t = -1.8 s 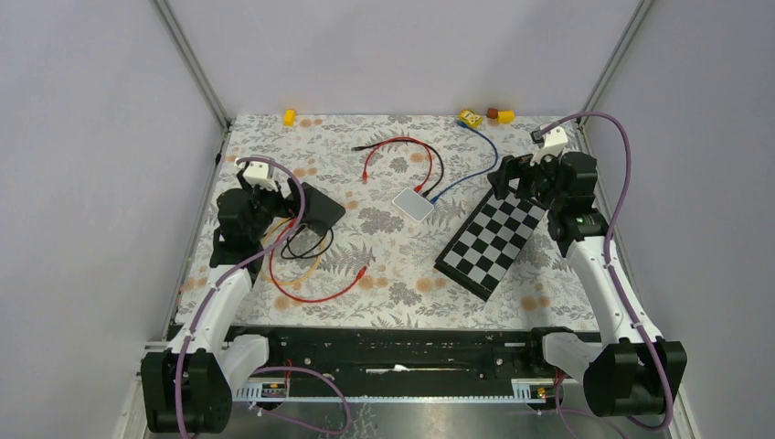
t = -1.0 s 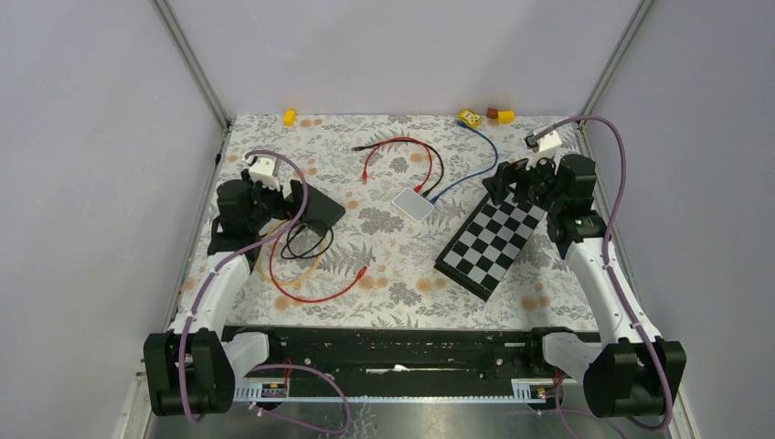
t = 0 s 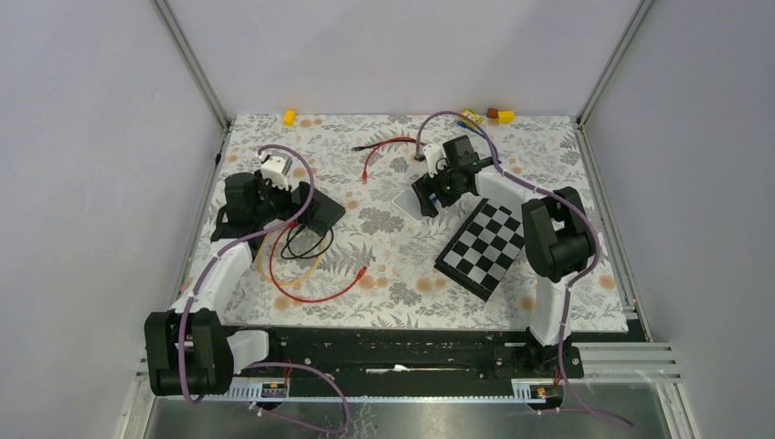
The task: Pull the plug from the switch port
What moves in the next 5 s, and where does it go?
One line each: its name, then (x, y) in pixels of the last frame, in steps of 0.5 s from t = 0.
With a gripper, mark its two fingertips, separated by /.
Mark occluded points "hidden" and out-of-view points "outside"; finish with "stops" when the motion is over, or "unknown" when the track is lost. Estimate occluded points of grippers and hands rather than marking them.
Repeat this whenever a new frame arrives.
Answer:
white network switch: (413, 204) (405, 207) (398, 211) (396, 212) (396, 212) (395, 212) (389, 218) (378, 231) stops
short red cable: (401, 159) (400, 161) (400, 163) (400, 165) (400, 165) (401, 166) (408, 174) (410, 185) stops
short black cable: (409, 158) (408, 160) (406, 162) (406, 163) (406, 163) (408, 165) (418, 174) (423, 190) stops
blue cable: (472, 164) (467, 168) (463, 173) (461, 175) (461, 175) (461, 177) (455, 191) (447, 210) stops
robot's left gripper: (291, 194)/(319, 202) (291, 195)/(320, 204) (292, 195)/(321, 204) (293, 195)/(321, 204) (293, 195)/(321, 204) (293, 195)/(321, 204) (295, 195)/(323, 205) (314, 198)/(340, 205) (349, 198)/(371, 204) (362, 224)/(381, 225) (361, 234)/(382, 232)
robot's right gripper: (423, 213)/(442, 197) (413, 212)/(431, 197) (405, 222)/(422, 209) (389, 248)/(407, 233) (402, 205)/(421, 189) (429, 193)/(444, 188) (425, 219)/(437, 216) (409, 233)/(426, 226) (398, 202)/(414, 190) (398, 210)/(411, 202) (407, 216)/(418, 209)

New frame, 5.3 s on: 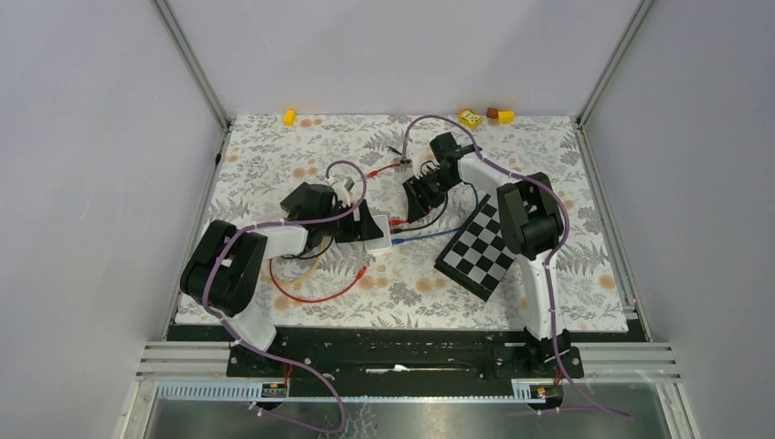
short red cable: (411, 187) (419, 194) (421, 198) (421, 196) (421, 196) (421, 198) (427, 201) stops
robot's left gripper: (364, 236)/(383, 233) (366, 233)/(384, 231) (365, 230)/(385, 231) (363, 230)/(386, 243) (363, 241)/(387, 257) stops
robot's right gripper: (409, 222)/(418, 214) (403, 227)/(410, 224) (401, 228)/(407, 227) (415, 221)/(422, 220) (415, 221)/(422, 221) (413, 226)/(419, 226) (403, 229)/(408, 230) (400, 227)/(404, 228) stops

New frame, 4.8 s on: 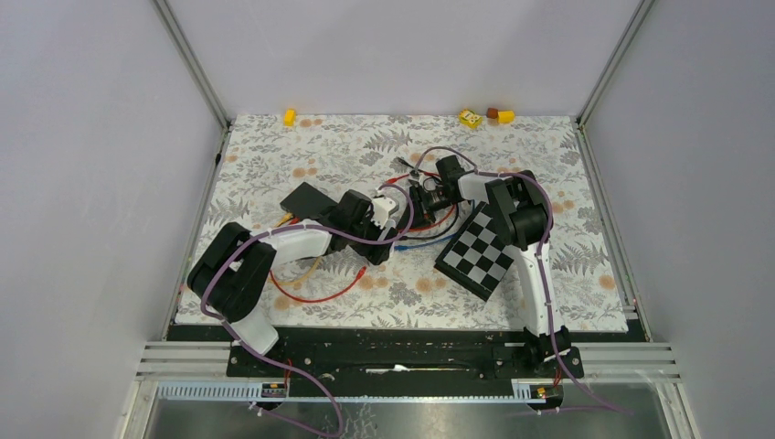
robot's left gripper: (369, 241)/(388, 257) (369, 241)/(388, 257) (369, 240)/(388, 257) (369, 240)/(388, 258) (367, 240)/(387, 258) (364, 232)/(387, 250) (367, 217)/(393, 231) stops

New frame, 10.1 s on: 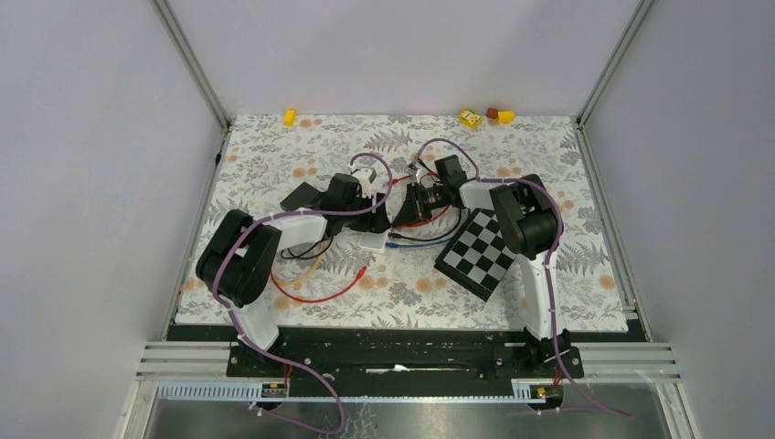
short red cable: (425, 196) (427, 198) (430, 196) (437, 170) (459, 136) (470, 148) (470, 160) stops
robot's left gripper: (368, 221)/(388, 224) (367, 221)/(387, 224) (359, 219)/(379, 221) (357, 219)/(379, 221) (357, 220)/(379, 222) (357, 220)/(379, 222) (357, 220)/(379, 222) (356, 221)/(380, 223) (350, 223)/(377, 229) (351, 233)/(376, 246) (353, 234)/(376, 247)
robot's right gripper: (393, 225)/(395, 226) (394, 227)/(396, 228) (395, 225)/(397, 226) (398, 193)/(399, 192) (428, 140)/(430, 140) (433, 170)/(437, 170) (451, 160)/(459, 161) (451, 168)/(463, 167) (435, 194)/(447, 192) stops

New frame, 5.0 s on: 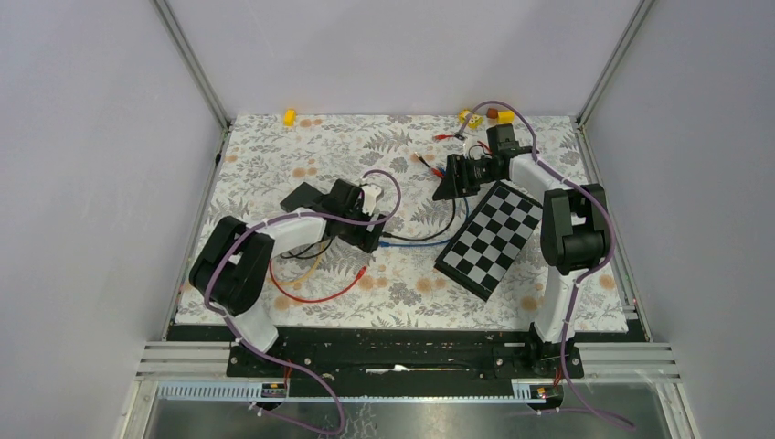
white network switch: (368, 234) (378, 218) stops
short black cable: (430, 206) (437, 193) stops
robot's left gripper: (353, 234)/(376, 246) (366, 221)/(387, 230) (367, 220)/(391, 229) (365, 223)/(388, 233) (367, 224)/(387, 232) (369, 223)/(389, 231) stops
robot's right gripper: (433, 198)/(444, 197) (416, 207)/(426, 206) (403, 218)/(412, 218) (401, 219)/(408, 221) (397, 219)/(402, 222) (394, 219)/(398, 222) stops

